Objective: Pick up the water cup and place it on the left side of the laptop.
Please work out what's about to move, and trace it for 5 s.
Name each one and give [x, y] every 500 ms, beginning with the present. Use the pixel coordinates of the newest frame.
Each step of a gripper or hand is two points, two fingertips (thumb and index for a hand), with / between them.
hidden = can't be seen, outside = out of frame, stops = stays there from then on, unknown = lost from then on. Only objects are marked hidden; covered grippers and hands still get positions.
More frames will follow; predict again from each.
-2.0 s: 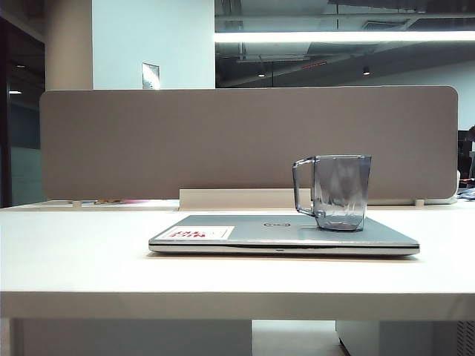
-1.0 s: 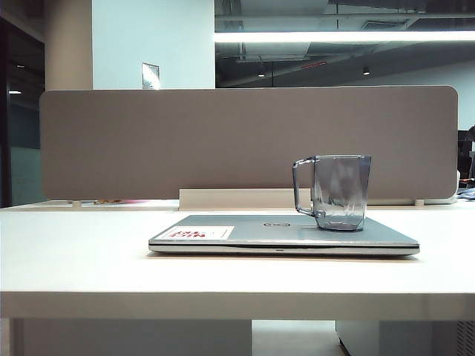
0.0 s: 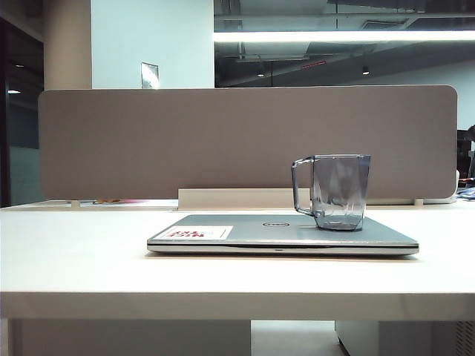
robot's left gripper: outside outside [70, 61]/[72, 60] [155, 119]/[157, 118] [222, 145]/[224, 144] [267, 170]/[281, 166] [280, 188]/[296, 187] [283, 186]/[298, 186] [293, 187]/[308, 186] [291, 182]/[306, 182] [294, 182]/[299, 182]

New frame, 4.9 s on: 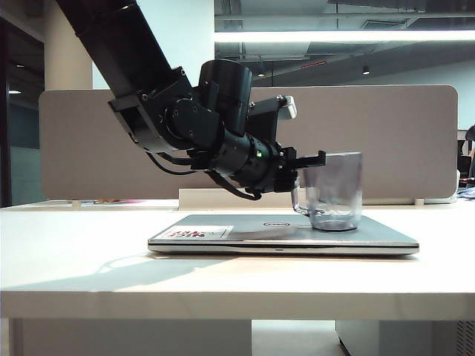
clear cup with handle: [330, 191] [331, 191] [312, 160] [250, 159] [195, 172] [141, 184] [134, 188] [133, 196] [132, 204] stops
robot's left gripper: [294, 182]/[299, 182] [295, 182]/[298, 182] [276, 153]/[279, 152] [215, 147]/[217, 147] [166, 165]/[169, 165] [107, 179]/[110, 179] [102, 181]/[105, 181] [98, 189]/[101, 189] [98, 195]/[101, 195] [95, 200]/[103, 200] [89, 202]/[107, 202]

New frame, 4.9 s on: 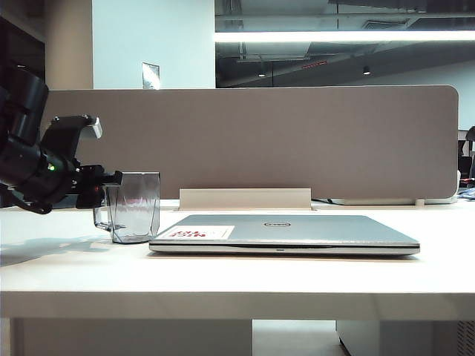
passerby's hand: outside outside outside outside outside outside outside outside outside [193, 81]/[185, 83] [116, 67]/[109, 71]
robot's left gripper: [90, 202]/[107, 203] [79, 185]/[97, 185] [71, 134]/[71, 134] [41, 81]/[43, 80] [7, 119]/[9, 117] outside outside outside outside outside outside

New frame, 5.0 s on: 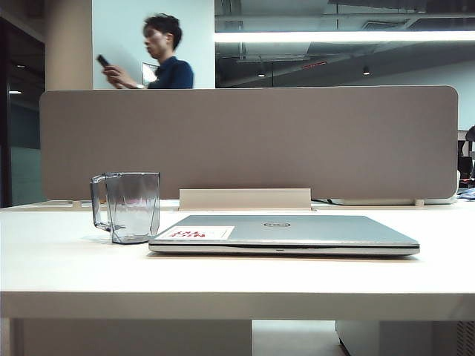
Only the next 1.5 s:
passerby's hand: [109, 66]/[102, 70] [37, 58]/[31, 62] outside outside

